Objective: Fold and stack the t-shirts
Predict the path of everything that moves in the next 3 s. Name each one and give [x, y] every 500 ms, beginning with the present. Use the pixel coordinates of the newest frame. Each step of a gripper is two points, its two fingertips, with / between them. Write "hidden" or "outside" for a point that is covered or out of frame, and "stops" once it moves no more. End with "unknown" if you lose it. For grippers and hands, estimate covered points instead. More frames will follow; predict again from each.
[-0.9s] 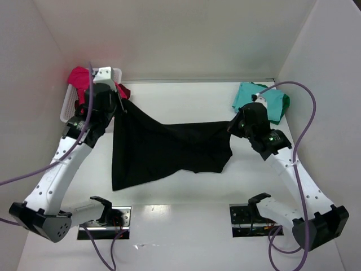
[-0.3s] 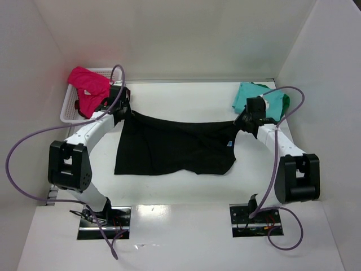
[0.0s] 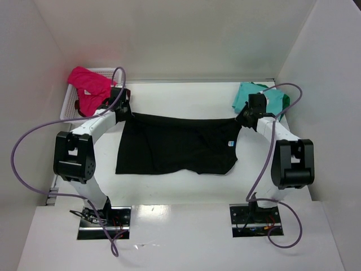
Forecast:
black t-shirt: [175, 144] [175, 144] [175, 144] [176, 144] [176, 144] [175, 139] [173, 123]
robot's left gripper: [129, 116]/[129, 116] [134, 117]/[134, 117] [134, 115]/[134, 115] [134, 115]/[134, 115] [134, 115]/[134, 115] [134, 114]/[134, 114] [125, 89]/[125, 89]
robot's right gripper: [236, 120]/[237, 120] [225, 122]/[235, 129] [216, 138]/[224, 144] [218, 149]/[225, 154] [220, 150]/[221, 151] [219, 140]/[219, 140] [226, 92]/[226, 92]

